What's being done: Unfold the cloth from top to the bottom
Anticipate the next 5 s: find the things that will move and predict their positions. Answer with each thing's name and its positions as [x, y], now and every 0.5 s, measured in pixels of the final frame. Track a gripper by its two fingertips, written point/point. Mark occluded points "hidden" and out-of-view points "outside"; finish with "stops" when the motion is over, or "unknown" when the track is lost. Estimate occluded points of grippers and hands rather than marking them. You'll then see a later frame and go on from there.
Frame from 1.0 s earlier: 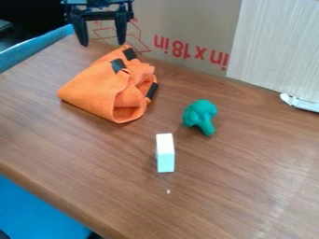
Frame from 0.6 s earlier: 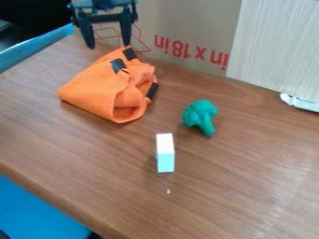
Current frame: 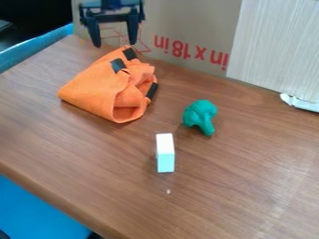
black robot gripper: [98, 47]/[133, 44] [104, 66]/[138, 65] [114, 72]/[141, 71] [120, 69]/[129, 68] [117, 63]/[124, 62] [111, 60]/[124, 59] [103, 61]/[127, 60] [96, 62]/[130, 61] [97, 66]/[130, 64] [105, 73]/[131, 71] [116, 74]/[126, 72]

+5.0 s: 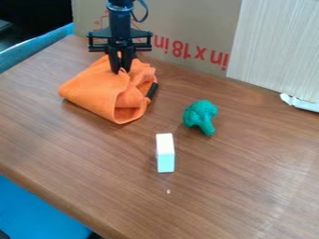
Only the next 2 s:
orange cloth: [114, 87] [112, 89] [110, 91] stops
black robot gripper: [116, 74]/[126, 72] [100, 81]/[111, 80] [85, 89]/[95, 88] [71, 101]/[81, 100] [58, 115]/[67, 114]

